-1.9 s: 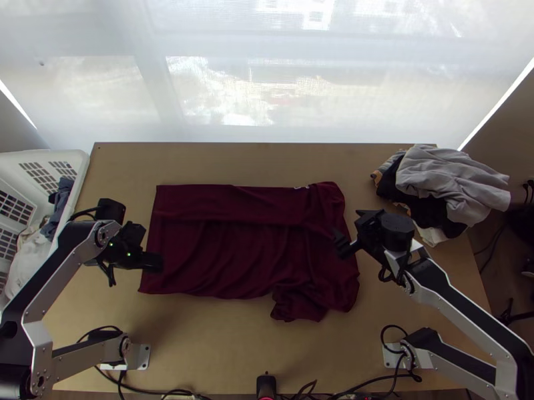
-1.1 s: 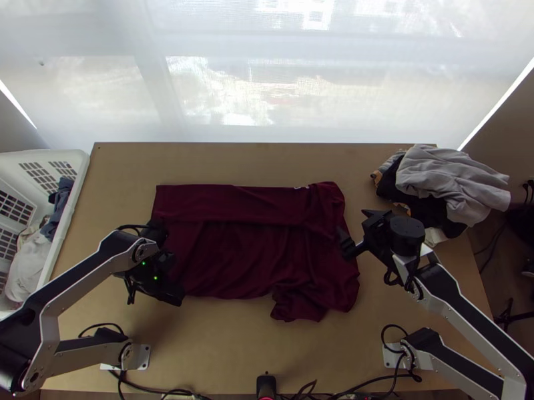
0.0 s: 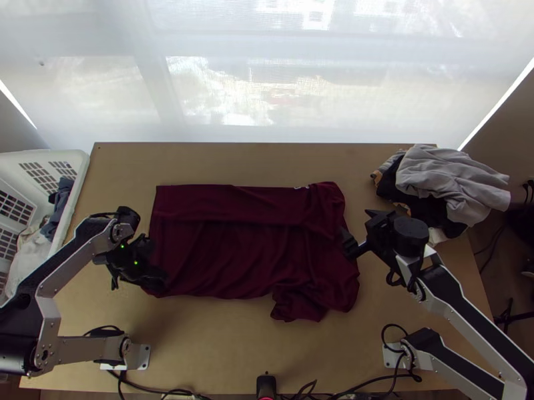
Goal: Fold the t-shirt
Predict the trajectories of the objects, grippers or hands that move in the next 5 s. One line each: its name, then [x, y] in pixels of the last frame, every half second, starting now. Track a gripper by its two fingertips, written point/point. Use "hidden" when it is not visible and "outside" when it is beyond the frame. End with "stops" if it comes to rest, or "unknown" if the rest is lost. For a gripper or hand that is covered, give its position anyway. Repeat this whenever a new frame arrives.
robot's left gripper: [150, 288]/[164, 291] [143, 290]/[155, 292] [142, 293]/[153, 295] [147, 298]/[151, 299] [150, 287]/[150, 287] [146, 285]/[146, 285] [144, 284]/[144, 284] [144, 284]/[144, 284] [144, 283]/[144, 283] [143, 281]/[143, 281] [140, 265]/[140, 265]
robot's right gripper: [337, 226]/[365, 209] [338, 227]/[366, 210] [335, 231]/[362, 211] [326, 239]/[352, 216] [317, 253]/[340, 227] [300, 311]/[309, 277] [285, 339]/[286, 307] [280, 339]/[280, 315] [274, 329]/[274, 312] [274, 308]/[274, 308] [289, 268]/[289, 268]

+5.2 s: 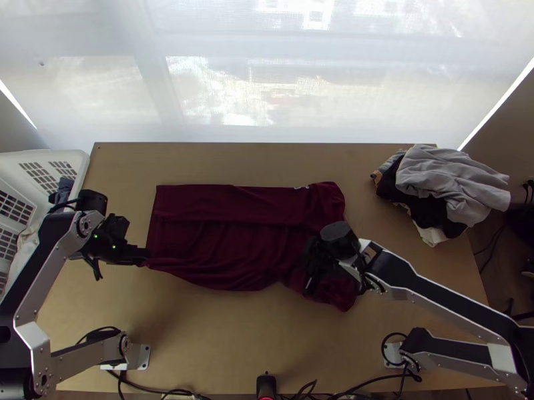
maroon t-shirt: [255, 240] [256, 235] [257, 229] [258, 224] [259, 220] [261, 216] [264, 212] [266, 207] stops
robot's left gripper: [139, 263]/[139, 263] [133, 257]/[133, 257] [126, 247]/[126, 247] [124, 237]/[124, 237] [133, 218]/[133, 218] [144, 200]/[144, 200] [148, 191]/[148, 191] [148, 188]/[148, 188] [149, 188]/[149, 188] [154, 183]/[154, 183] [159, 186]/[159, 186]
robot's right gripper: [295, 257]/[295, 257] [313, 237]/[313, 237] [327, 218]/[327, 218] [331, 198]/[331, 198] [329, 181]/[329, 181] [324, 161]/[325, 161] [321, 149]/[321, 149] [315, 140]/[315, 140] [315, 142]/[316, 142] [324, 147]/[324, 146] [326, 155]/[326, 155]

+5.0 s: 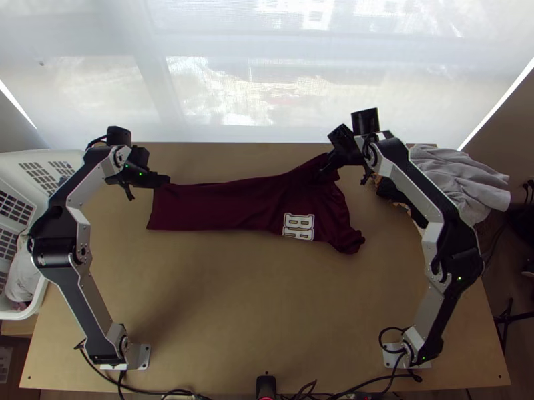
maroon t-shirt: [266, 208] [263, 211] [262, 212] [261, 211] [261, 211] [262, 211] [264, 211] [268, 211] [272, 208] [280, 207] [289, 205]
robot's left gripper: [159, 186]/[159, 186] [164, 191]/[164, 191] [155, 189]/[169, 190] [141, 203]/[165, 202] [147, 210]/[170, 210] [153, 211]/[174, 211] [178, 214]/[183, 214] [183, 195]/[184, 195] [193, 176]/[194, 176] [216, 163]/[216, 163] [243, 165]/[244, 165]
robot's right gripper: [326, 155]/[326, 155] [323, 182]/[323, 182] [319, 211]/[325, 206] [314, 200]/[336, 184] [302, 199]/[324, 183] [302, 214]/[322, 198] [305, 222]/[324, 206] [305, 226]/[324, 209] [306, 228]/[325, 212] [306, 227]/[325, 212] [309, 209]/[331, 192]

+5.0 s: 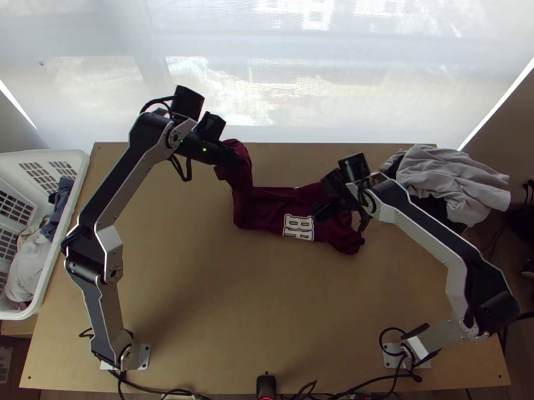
maroon t-shirt: [289, 205] [299, 207] [305, 209] [307, 211] [310, 213] stops
robot's left gripper: [243, 165]/[244, 165] [278, 173]/[278, 173] [310, 186]/[310, 187] [329, 200]/[330, 200] [329, 200]/[336, 207] [282, 183]/[300, 195] [262, 208]/[279, 219] [256, 213]/[273, 224] [243, 209]/[259, 219] [259, 196]/[276, 207] [259, 205]/[276, 216]
robot's right gripper: [309, 209]/[331, 192] [340, 191]/[366, 175] [362, 184]/[392, 171] [366, 185]/[397, 172] [367, 190]/[397, 178] [349, 193]/[377, 178] [302, 205]/[323, 187] [319, 230]/[341, 213] [332, 205]/[356, 190] [309, 224]/[330, 210] [308, 226]/[330, 210]

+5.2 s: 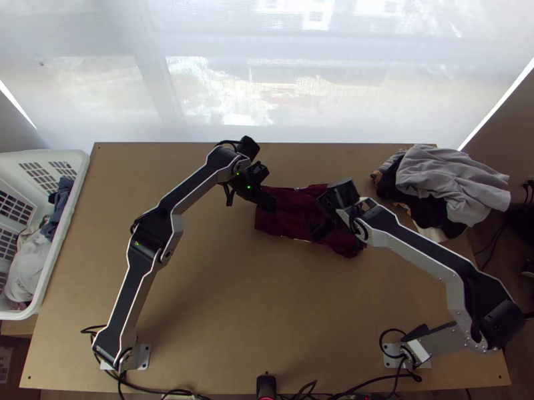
maroon t-shirt: [310, 217] [310, 217] [310, 217] [311, 216] [317, 208] [335, 189] [358, 163] [451, 135] [462, 142] [472, 149] [468, 155]
robot's left gripper: [257, 206]/[274, 216] [258, 194]/[276, 205] [259, 192]/[277, 203] [259, 191]/[277, 203] [254, 184]/[273, 196] [238, 175]/[259, 186] [232, 175]/[253, 186] [229, 179]/[250, 190] [226, 182]/[247, 193] [217, 182]/[239, 191] [209, 181]/[231, 190]
robot's right gripper: [309, 223]/[330, 203] [297, 241]/[313, 216] [294, 243]/[307, 217] [299, 231]/[306, 217] [305, 207]/[307, 205] [337, 155]/[340, 152] [369, 132]/[372, 130] [478, 100]/[483, 99] outside [490, 124]/[494, 124] [459, 145]/[463, 145]

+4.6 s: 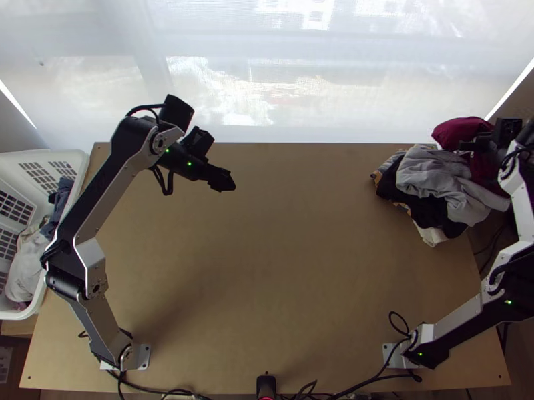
maroon t-shirt: [474, 150] [466, 157] [458, 163] [451, 170] [451, 173] [451, 177] stops
robot's left gripper: [214, 181]/[236, 190] [209, 181]/[231, 190] [209, 181]/[231, 190] [209, 182]/[230, 191] [209, 185]/[231, 194] [207, 187]/[229, 196] [204, 189]/[226, 198] [195, 185]/[218, 195] [158, 179]/[186, 191] [129, 217]/[159, 226] [114, 240]/[146, 244]
robot's right gripper: [477, 129]/[481, 129] [456, 150]/[459, 150] [429, 192]/[438, 191] [439, 180]/[474, 178] [430, 160]/[462, 161] [412, 185]/[439, 187] [412, 185]/[440, 187] [420, 152]/[453, 151] [397, 166]/[435, 160] [384, 223]/[422, 213] [368, 249]/[402, 238]

